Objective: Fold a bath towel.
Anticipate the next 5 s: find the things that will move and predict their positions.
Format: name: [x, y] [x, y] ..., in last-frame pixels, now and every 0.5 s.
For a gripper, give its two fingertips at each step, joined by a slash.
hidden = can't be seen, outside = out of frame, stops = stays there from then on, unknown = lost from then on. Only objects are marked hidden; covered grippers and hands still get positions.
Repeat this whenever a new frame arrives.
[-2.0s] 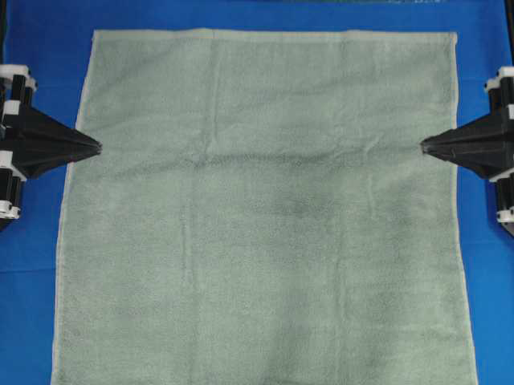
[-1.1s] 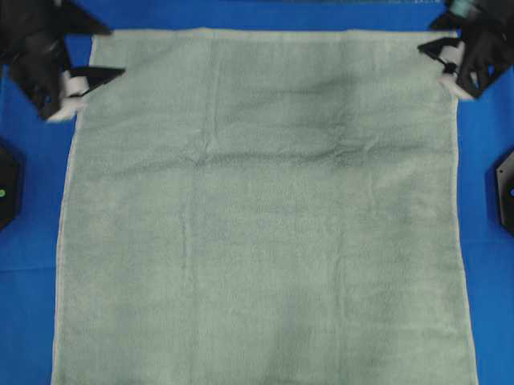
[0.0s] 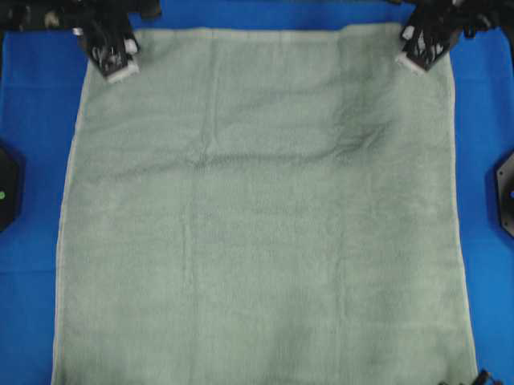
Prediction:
pale green bath towel: [265, 213] [264, 209] [264, 188] [264, 226] [264, 263] [264, 274] [265, 277] stops
robot's left gripper: [125, 23]/[135, 48] [123, 25]/[126, 33] outside [90, 160]/[90, 170] [88, 336]/[85, 346] outside outside [92, 369]/outside [104, 210]/[103, 256] [104, 170]/[109, 209] [102, 198]/[103, 206]
robot's right gripper: [391, 39]/[406, 16] [407, 24]/[418, 10] outside [439, 155]/[446, 138] [429, 310]/[429, 291] [410, 369]/[413, 350] [419, 380]/[424, 360] [425, 364]/[436, 314] [419, 213]/[440, 169] [413, 196]/[435, 159] [410, 192]/[419, 175]

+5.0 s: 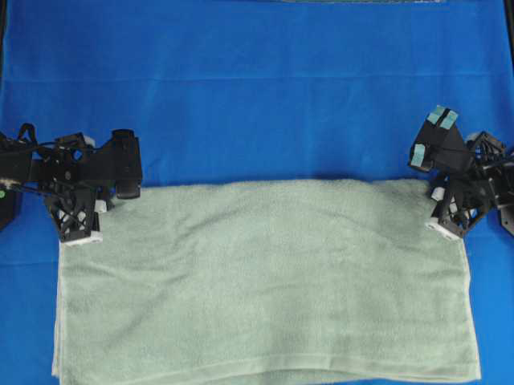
pale green bath towel: [266, 281] [267, 269] [254, 178] [289, 173] [323, 259] [274, 217] [255, 205] stops
robot's left gripper: [102, 198]/[103, 206] [91, 184]/[92, 194] [71, 197]/[71, 208] [95, 286]/[92, 300] outside [112, 265]/[113, 275] [78, 198]/[82, 205] [70, 182]/[86, 222] [67, 149]/[74, 197] stops
robot's right gripper: [410, 192]/[419, 175] [416, 155]/[429, 138] [434, 54]/[453, 32] [452, 25]/[474, 4] [495, 66]/outside [402, 32]/[422, 17] [336, 16]/[350, 1] [321, 26]/outside [376, 73]/[414, 42] [387, 103]/[423, 73] [388, 114]/[409, 98]

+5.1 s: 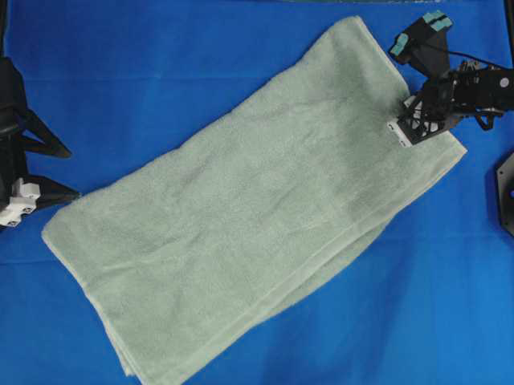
pale green bath towel: [252, 205] [255, 206] [219, 227] [216, 229] [213, 232] [211, 233] [211, 233] [211, 233] [211, 233] [212, 233] [223, 226]
robot's left gripper: [68, 148]/[75, 197] [68, 149]/[75, 197] [70, 148]/[77, 196] [71, 148]/[78, 197] [71, 147]/[78, 197] [76, 151]/[74, 206] [66, 270]/[30, 313] [113, 305]/[73, 337] [122, 310]/[82, 332] [107, 322]/[98, 327] [112, 310]/[102, 316]
robot's right gripper: [390, 114]/[406, 102] [398, 103]/[416, 92] [279, 178]/[292, 160] [222, 232]/[233, 212] [210, 240]/[232, 202] [255, 228]/[278, 175] [316, 183]/[338, 133] [320, 179]/[343, 130] [321, 173]/[345, 124] [324, 171]/[348, 123] [355, 158]/[382, 111]

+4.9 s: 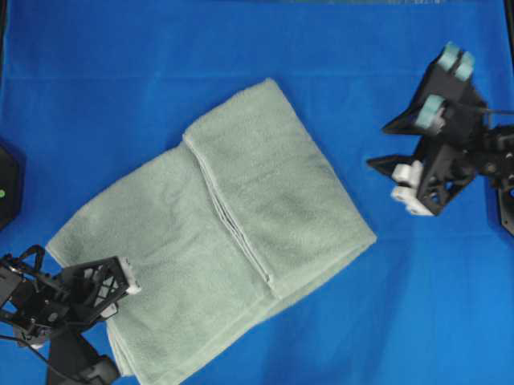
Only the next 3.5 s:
pale green bath towel: [213, 233] [263, 200] [269, 193] [271, 191] stops
robot's left gripper: [110, 325]/[100, 330] [197, 205]/[187, 210] [306, 141]/[296, 143] [338, 162]/[329, 168] [344, 131]/[319, 182] [347, 114]/[340, 171] [301, 110]/[298, 176] [118, 84]/[114, 156]
robot's right gripper: [345, 163]/[371, 115] [378, 154]/[405, 108] [384, 176]/[406, 127] [384, 179]/[405, 131] [381, 182]/[402, 133] [379, 184]/[399, 135] [373, 182]/[387, 126] [403, 159]/[413, 96]

